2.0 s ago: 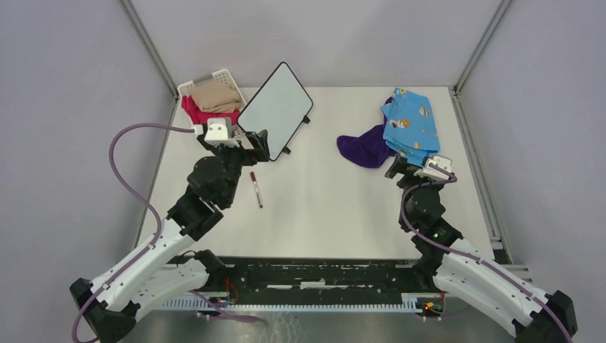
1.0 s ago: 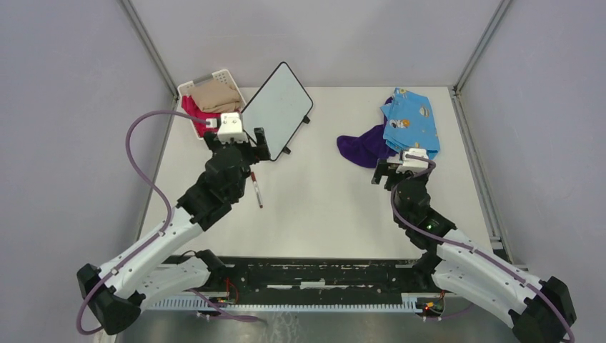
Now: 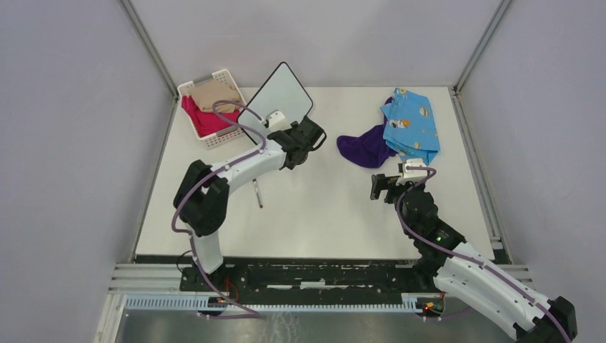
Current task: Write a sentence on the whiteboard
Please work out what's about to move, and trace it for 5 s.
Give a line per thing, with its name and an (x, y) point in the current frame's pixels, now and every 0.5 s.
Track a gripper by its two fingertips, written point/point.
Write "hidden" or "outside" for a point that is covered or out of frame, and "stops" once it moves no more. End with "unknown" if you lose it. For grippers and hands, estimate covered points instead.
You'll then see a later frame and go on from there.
black-framed whiteboard: (276, 111) (276, 111) (276, 111) (276, 111) (276, 110) (276, 110) (284, 122) (295, 142) (315, 160) (326, 165) (328, 167)
robot's left gripper: (281, 158)/(298, 146) (284, 151)/(300, 139) (284, 151)/(295, 142) (282, 152)/(292, 145) (283, 151)/(287, 148) (282, 153)/(286, 151) (278, 169)/(282, 168) (280, 183)/(284, 182) (292, 197)/(296, 197) (299, 202)/(304, 202) (301, 202)/(305, 201)
robot's right gripper: (373, 175)/(402, 172) (371, 177)/(400, 174) (370, 179)/(397, 175) (370, 180)/(398, 176) (371, 180)/(399, 177) (371, 180)/(399, 177) (372, 180)/(400, 177) (374, 181)/(401, 178) (376, 184)/(404, 181) stops

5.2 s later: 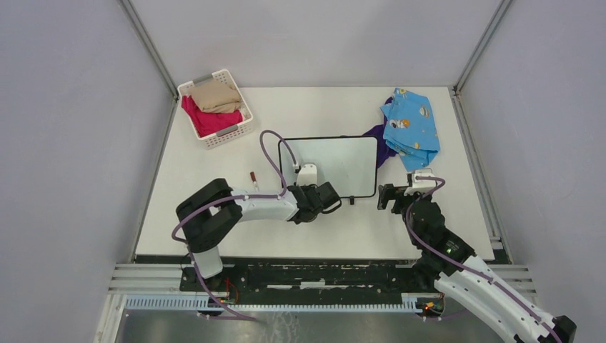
robot's left gripper: (302, 203)/(306, 203) (297, 207)/(310, 206) (290, 212)/(317, 214) (266, 176)/(290, 179) (216, 144)/(246, 136) (232, 159)/(252, 147) (239, 170)/(261, 161) (238, 194)/(258, 185) (246, 180)/(260, 175) (246, 187)/(255, 184) (248, 186)/(252, 185)
robot's right gripper: (380, 186)/(408, 184) (380, 187)/(408, 184) (381, 186)/(410, 183) (386, 174)/(416, 172) (389, 171)/(421, 168) (384, 175)/(415, 171) (400, 170)/(431, 175) (389, 165)/(420, 167) (388, 167)/(418, 168) (384, 170)/(414, 170) (383, 171)/(413, 170)

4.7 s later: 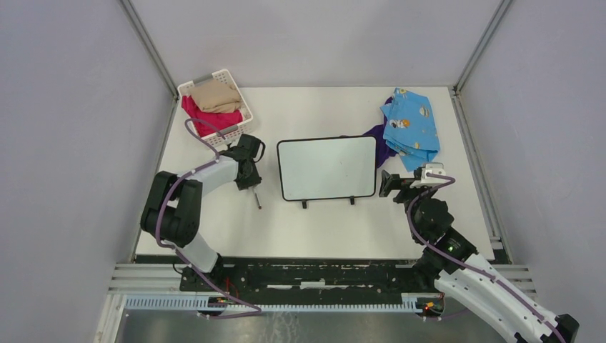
white marker: (255, 192) (253, 193) (248, 184) (250, 167) (266, 159) (279, 171) (282, 175) (287, 183) (296, 193) (297, 197) (297, 198)
red marker cap: hidden hidden hidden (250, 135) (261, 135) (273, 146) (278, 151) (281, 161) (287, 173) stops
robot's left gripper: (247, 187)/(254, 184) (250, 185)/(250, 185) (245, 178)/(245, 178) (244, 151)/(244, 151) (266, 146)/(266, 146) (277, 156)/(277, 156) (281, 161)/(281, 161) (280, 161)/(285, 168) (283, 161)/(288, 176) (299, 176)/(300, 183) (299, 178)/(300, 182)
robot's right gripper: (383, 171)/(413, 170) (383, 171)/(413, 170) (371, 173)/(400, 168) (350, 167)/(379, 157) (311, 186)/(327, 164) (290, 191)/(295, 171) (278, 183)/(280, 172) (276, 182)/(276, 182) (292, 195)/(292, 195) (293, 200)/(293, 200) (293, 201)/(293, 201)

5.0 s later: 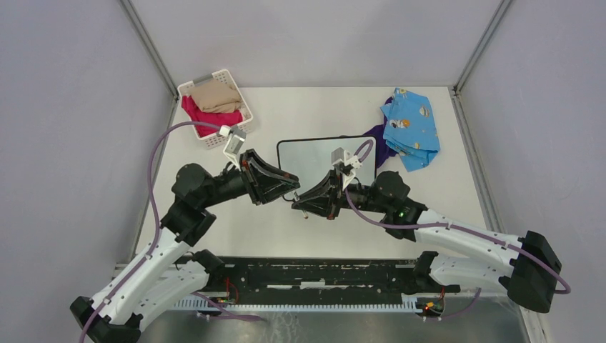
white marker: (297, 198) (300, 200) (301, 202) (301, 202) (301, 203) (302, 204) (302, 204) (302, 206) (302, 206) (304, 207) (316, 205)
red marker cap: (288, 177) (289, 179) (290, 180) (291, 180) (291, 181) (292, 181) (291, 181) (290, 181) (289, 180) (284, 176) (267, 166)
robot's left gripper: (298, 178)/(299, 183) (297, 179)/(298, 184) (298, 181)/(299, 186) (298, 184)/(298, 186) (297, 182)/(298, 186) (296, 181)/(298, 187) (299, 185)/(300, 187) (298, 185)/(298, 185) (297, 185)/(297, 185) (295, 185)/(295, 185) (282, 166)/(282, 166)

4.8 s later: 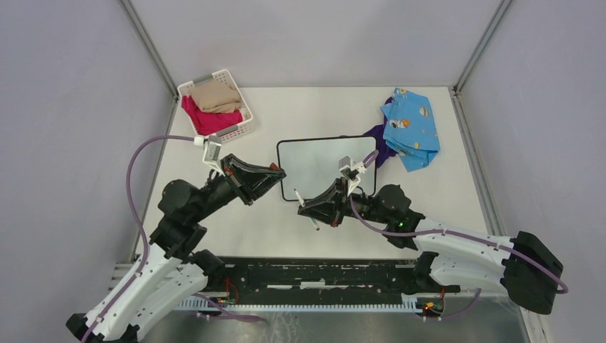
white marker: (307, 209) (336, 195) (348, 195) (353, 195) (353, 195) (353, 195) (354, 196) (347, 200) (326, 207) (318, 209) (317, 210)
red marker cap: (276, 169) (249, 162) hidden hidden hidden (259, 197) (259, 197) (259, 197) hidden (259, 197) hidden
robot's left gripper: (285, 169)/(285, 169) (256, 165)/(256, 165) (252, 194)/(252, 194) (259, 197)/(259, 197) (259, 199)/(262, 198) (258, 199)/(263, 198) (253, 197)/(264, 195) (254, 162)/(273, 161) (296, 182)/(302, 195) (310, 197)/(314, 205) (315, 202)/(316, 207)
robot's right gripper: (299, 208)/(299, 208) (331, 192)/(331, 192) (345, 193)/(345, 193) (349, 192)/(350, 192) (348, 193)/(348, 193) (349, 192)/(349, 192) (350, 192)/(350, 192) (345, 196)/(345, 196) (317, 204)/(317, 204) (309, 208)/(310, 208) (310, 209)/(310, 209)

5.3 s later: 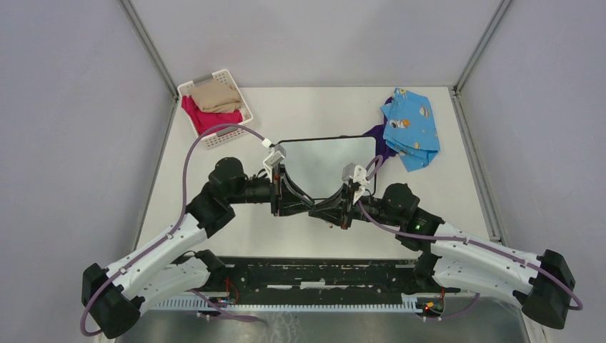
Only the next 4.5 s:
white marker: (317, 210) (317, 211) (312, 193) (307, 174) (314, 169) stops
robot's left gripper: (314, 202)/(315, 207) (315, 202)/(315, 203) (300, 182)/(300, 182) (290, 165)/(289, 166) (293, 160)/(293, 161) stops
robot's right gripper: (310, 209)/(310, 209) (311, 210)/(311, 209) (321, 206)/(327, 186) (316, 187)/(318, 171) (308, 171)/(308, 160) stops

